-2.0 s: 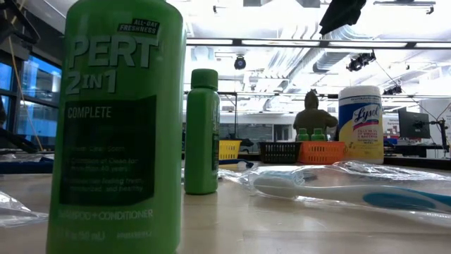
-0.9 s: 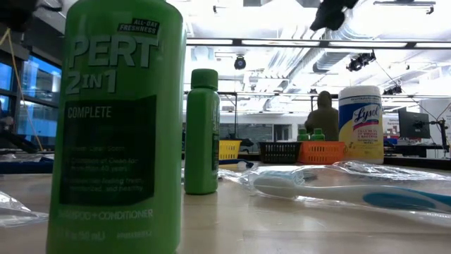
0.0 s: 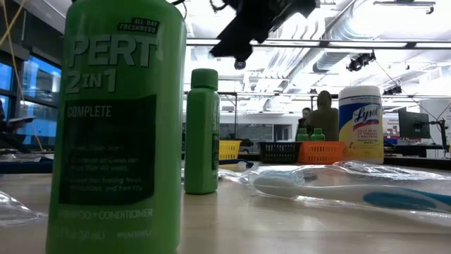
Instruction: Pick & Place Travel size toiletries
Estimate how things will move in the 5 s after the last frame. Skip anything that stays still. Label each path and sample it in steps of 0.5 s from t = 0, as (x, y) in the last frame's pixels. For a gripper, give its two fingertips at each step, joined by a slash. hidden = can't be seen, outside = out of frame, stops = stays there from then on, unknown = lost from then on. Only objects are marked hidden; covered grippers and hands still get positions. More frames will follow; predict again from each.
small green shampoo bottle: hidden hidden hidden (178, 82) (178, 80) (180, 72) (199, 92) (225, 91) (234, 82) (245, 75) (268, 80)
robot's left gripper: (144, 70)/(147, 62) (146, 69)/(148, 62) (154, 64)/(156, 56) (163, 58)/(165, 50) (164, 59)/(166, 49) (159, 45)/(160, 34) (136, 63)/(140, 44) (127, 53)/(133, 43) (112, 60)/(119, 53) (97, 82)/(106, 76) (95, 87)/(104, 80)
robot's right gripper: (217, 41)/(211, 53) (178, 56)/(175, 66) (167, 66)/(166, 78) (157, 60)/(156, 72) (162, 67)/(162, 73) (165, 66)/(165, 72) (175, 84)/(175, 89) (213, 91)/(214, 93) (228, 85)/(228, 87) (237, 73)/(238, 76) (260, 82)/(261, 84)

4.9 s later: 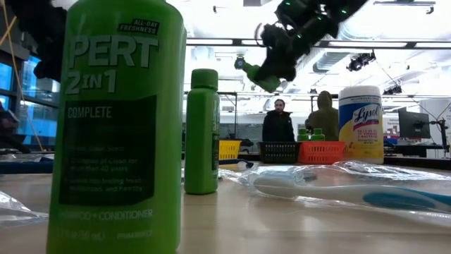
small green shampoo bottle: (261, 76) (295, 95) (314, 118) (316, 134) (314, 142) (312, 143) (310, 144) stops
robot's left gripper: (94, 88)/(103, 81) (97, 86)/(106, 79) (97, 86)/(106, 79) (97, 86)/(106, 79) (97, 86)/(106, 79) (97, 86)/(106, 79) (96, 86)/(105, 79) (96, 86)/(105, 79) (94, 87)/(102, 79) (101, 81)/(109, 70) (106, 77)/(113, 64)
robot's right gripper: (254, 80)/(255, 82) (286, 97)/(289, 98) (310, 114)/(314, 115) (306, 132)/(310, 133) (305, 134)/(310, 135) (300, 136)/(308, 136) (296, 131)/(304, 131) (297, 122)/(304, 121) (297, 100)/(304, 100) (289, 81)/(293, 85) (291, 60)/(291, 67)

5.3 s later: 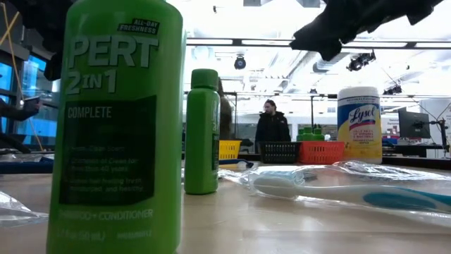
small green shampoo bottle: (202, 133) (202, 133) (202, 133) (202, 133) (201, 133) (201, 133) (201, 133) (204, 131) (208, 120) (221, 84) (277, 76)
robot's left gripper: (106, 78)/(113, 64) (99, 79)/(106, 66) (86, 76)/(90, 63) (81, 75)/(85, 63) (79, 77)/(83, 65) (78, 77)/(82, 65) (78, 77)/(82, 65) stops
robot's right gripper: (292, 39)/(289, 46) (293, 3)/(268, 20) (245, 11)/(213, 24) (236, 62)/(193, 58) (229, 90)/(184, 78) (223, 114)/(177, 99) (226, 109)/(183, 98) (218, 110)/(195, 103) (216, 102)/(197, 97) (222, 58)/(211, 58) (281, 70)/(283, 72)

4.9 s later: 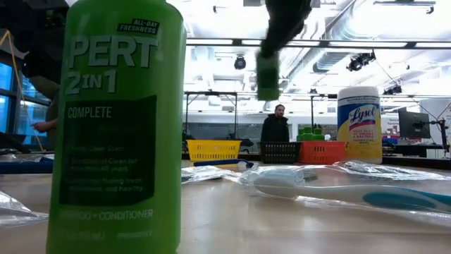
small green shampoo bottle: (268, 72) (312, 95) (314, 108) (316, 122) (317, 128) (317, 130) (317, 133) (318, 142) stops
robot's right gripper: (267, 60)/(268, 63) (310, 87)/(314, 86) (314, 107)/(320, 106) (317, 118)/(322, 116) (313, 118)/(319, 117) (312, 120)/(319, 119) (316, 123)/(324, 123) (317, 136)/(324, 136) (317, 135)/(325, 134) (311, 135)/(327, 135) (308, 127)/(324, 127)

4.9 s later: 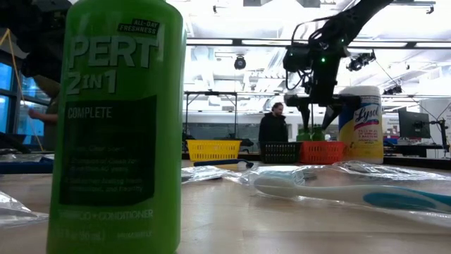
robot's left gripper: (78, 79)/(84, 68) (79, 78)/(85, 67) (77, 77)/(82, 65) (74, 79)/(79, 67) (74, 78)/(79, 67) (70, 73)/(75, 61) (69, 71)/(74, 58) (103, 39)/(109, 18) (138, 33)/(140, 5) (168, 20)/outside (190, 6)/outside
robot's right gripper: (308, 129)/(324, 130) (307, 112)/(323, 113) (299, 80)/(312, 88) (295, 9)/(293, 33) outside outside/(264, 10) outside/(242, 5) outside outside/(336, 15) outside/(363, 20) outside/(385, 32)

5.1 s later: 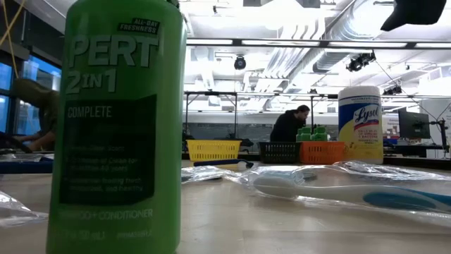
green Pert shampoo bottle: (120, 121) (120, 121) (120, 121) (120, 121) (120, 121) (120, 121) (120, 121) (120, 121) (120, 121) (126, 127) (198, 81)
robot's left gripper: (186, 6)/outside outside outside outside (127, 10)/outside (122, 116)/outside (160, 110)/(14, 19) (177, 147)/(28, 74) (185, 169)/(93, 140) (171, 164)/(145, 150) (223, 108)/(224, 90)
robot's right gripper: outside/(384, 30) outside/(384, 30) outside/(384, 30) outside/(385, 30) outside/(385, 30) outside/(384, 30) outside/(384, 30) outside/(384, 30) outside/(384, 30) outside/(384, 30) outside/(359, 27)

